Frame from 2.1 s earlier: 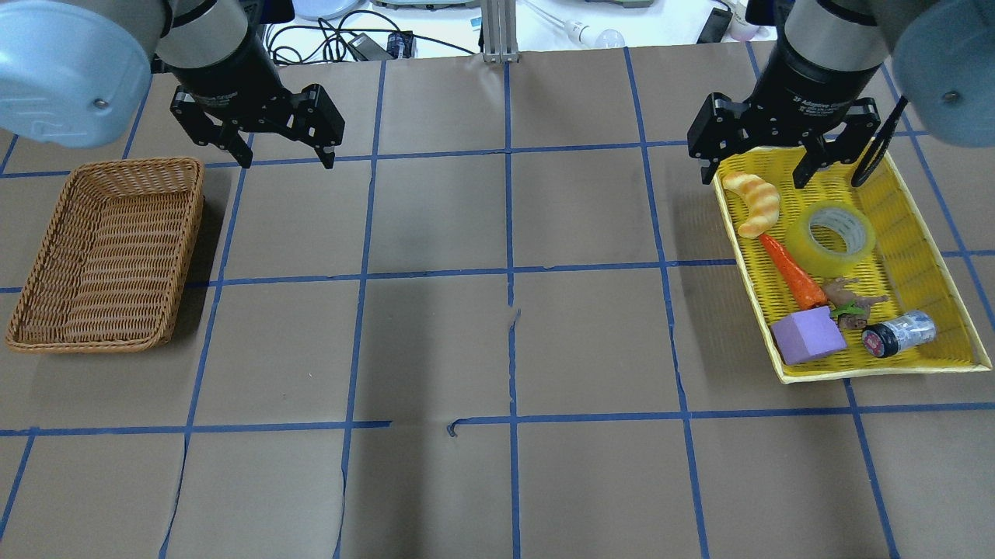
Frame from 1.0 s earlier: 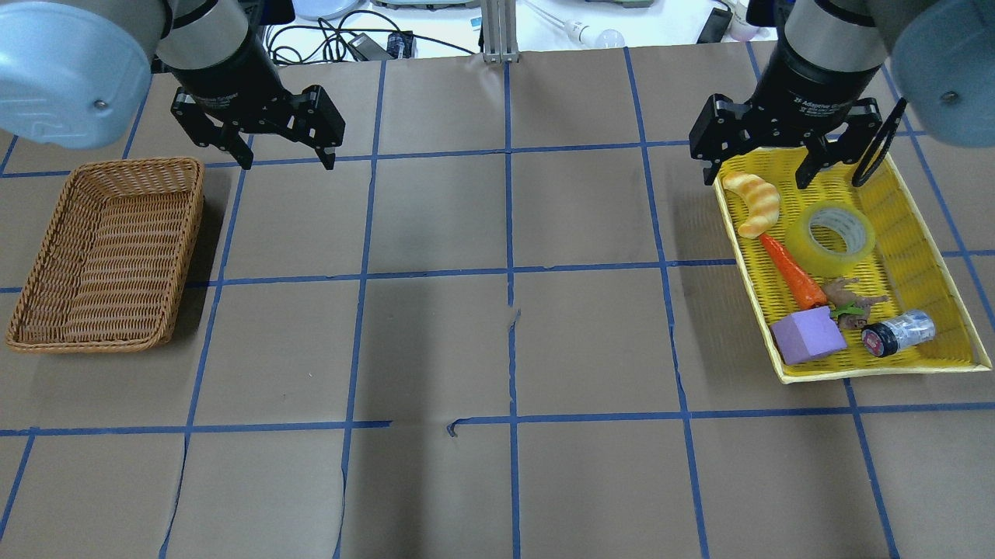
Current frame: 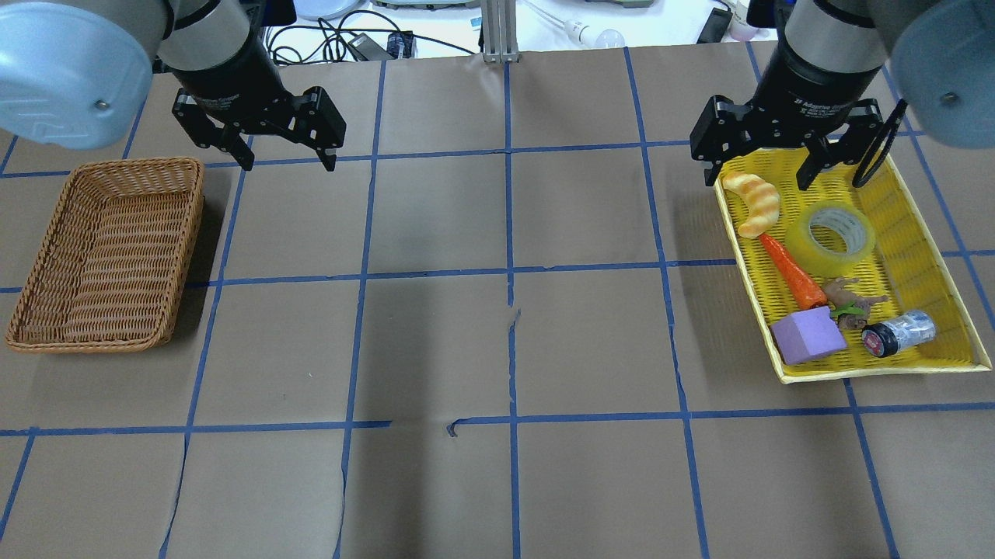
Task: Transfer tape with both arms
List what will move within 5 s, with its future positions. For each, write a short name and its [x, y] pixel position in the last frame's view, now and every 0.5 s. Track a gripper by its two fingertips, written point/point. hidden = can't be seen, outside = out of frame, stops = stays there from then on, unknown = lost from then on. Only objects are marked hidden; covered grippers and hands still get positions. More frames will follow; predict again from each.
yellow tape roll: [830, 238] [830, 238] [830, 238] [830, 238] [830, 238] [830, 238] [834, 240] [823, 223] [789, 190] [664, 240] [539, 290]
robot's right gripper: [711, 178]/[796, 182] [713, 177]/[797, 181] [761, 162]/[839, 170] [787, 176]/[854, 189] [786, 203]/[846, 215] [783, 223]/[838, 234] [800, 228]/[818, 232] [817, 196]/[831, 199] [746, 172]/[761, 176] [587, 209]/[599, 216] [479, 271]/[489, 278]

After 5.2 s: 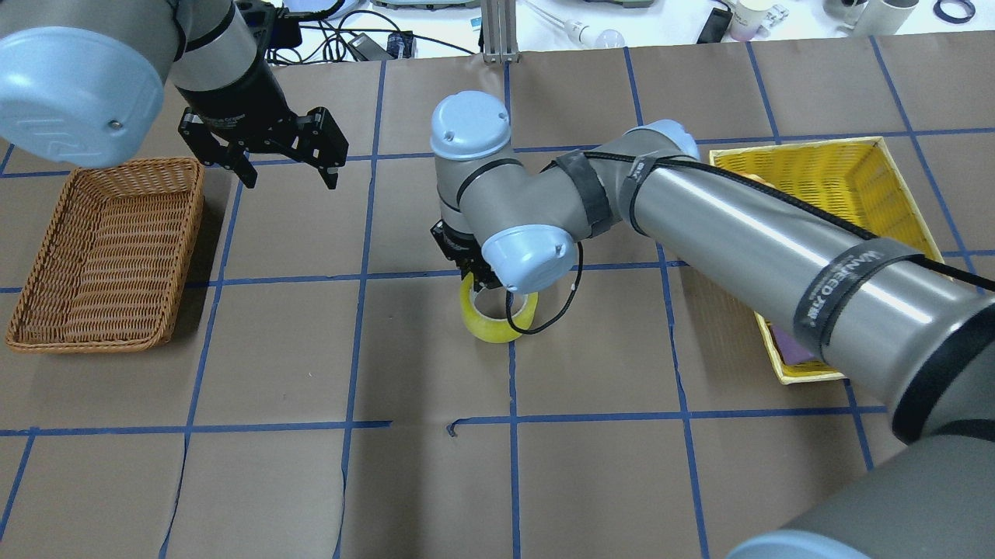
yellow tape roll: [499, 306] [487, 311] [475, 316] [474, 317] [474, 317] [474, 317] [471, 316] [468, 315] [377, 264] [269, 240] [147, 251]
robot's left gripper: [257, 183]/[331, 183] [258, 185]/[332, 185] [265, 192]/[338, 191] [335, 228]/[401, 225] [392, 287]/[451, 283] [404, 308]/[461, 303] [412, 316]/[463, 310] [431, 314]/[450, 312] [376, 277]/[389, 275] [216, 236]/[229, 235] [96, 252]/[109, 253]
robot's right gripper: [464, 285]/[474, 292] [440, 288]/[458, 302] [475, 217]/[526, 246] [597, 156]/[664, 171] [673, 153]/[745, 155] [689, 145]/[764, 142] [711, 141]/[791, 137] [705, 155]/[784, 151] [698, 153]/[778, 151] [687, 151]/[766, 151] [687, 153]/[766, 152]

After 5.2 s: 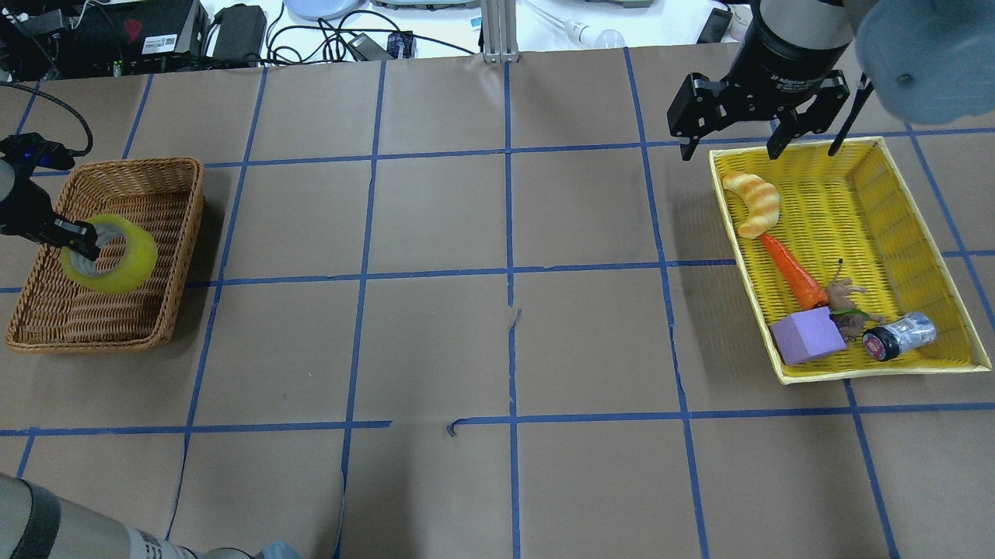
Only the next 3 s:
yellow tape roll: [109, 255] [109, 275] stops
robot's left gripper: [81, 253]/[94, 255] [78, 270]/[90, 272] [50, 257]/[81, 264] [45, 160]/[111, 175] [200, 160]/[271, 155] [237, 189]/[315, 173] [212, 191]/[294, 184]

